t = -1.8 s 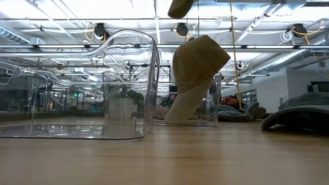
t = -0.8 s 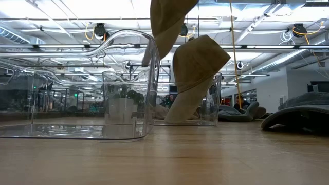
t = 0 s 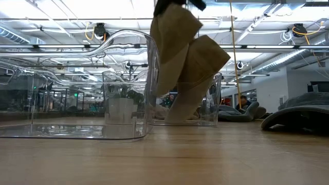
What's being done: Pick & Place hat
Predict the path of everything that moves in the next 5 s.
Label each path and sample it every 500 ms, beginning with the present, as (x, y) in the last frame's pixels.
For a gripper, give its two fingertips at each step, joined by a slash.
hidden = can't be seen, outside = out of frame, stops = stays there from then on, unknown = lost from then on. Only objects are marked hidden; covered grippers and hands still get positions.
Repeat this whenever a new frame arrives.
tan baseball cap: (172, 47) (176, 72) stops
left gripper: outside outside outside outside outside outside outside (150, 18)/(154, 8) (149, 40)/(153, 28) (147, 66)/(151, 53) (145, 83)/(154, 72)
right gripper: (154, 19)/(157, 21) (159, 42)/(162, 44) (152, 36)/(168, 42) (160, 13)/(171, 22) outside outside outside outside outside outside outside

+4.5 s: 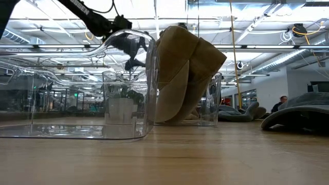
tan baseball cap: (173, 112) (173, 112) (173, 112) (173, 112) (173, 111) (174, 111) (171, 92) (167, 61) (162, 31) (161, 14) hidden
left gripper: (147, 66)/(151, 53) (145, 83)/(154, 72) (148, 95)/(157, 86) (147, 101)/(156, 95) (148, 102)/(154, 98) (149, 102)/(152, 100) (149, 83)/(151, 81) (148, 51)/(149, 49) (146, 20)/(147, 18) outside outside

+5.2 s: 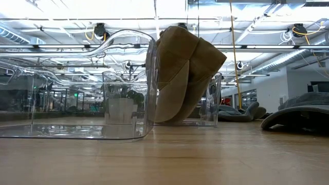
tan baseball cap: hidden hidden hidden hidden hidden hidden hidden hidden hidden (164, 6) (157, 17)

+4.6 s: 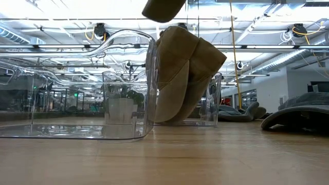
tan baseball cap: (164, 6) (156, 19) (147, 32) (145, 52) (142, 57) (140, 63) (140, 70) (139, 77) stops
right gripper: outside outside (136, 6)/(139, 8) (130, 24)/(133, 26) (124, 27)/(127, 29) (127, 25)/(132, 30) (132, 24)/(139, 32) (137, 22)/(146, 35) (147, 2)/(153, 15) (171, 4)/(176, 10) (207, 26)/(212, 30)

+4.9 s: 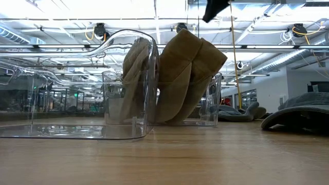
gray baseball cap: (238, 113) (238, 113) (238, 113) (238, 111) (237, 110) (237, 108) (229, 63) (222, 18) (204, 7) (185, 3) hidden
right gripper: (203, 20)/(207, 23) (224, 53)/(234, 58) (245, 87)/(260, 93) (249, 97)/(261, 101) (248, 100)/(256, 103) (248, 103)/(251, 104) (235, 62)/(238, 64) (222, 21)/(224, 23) outside outside outside

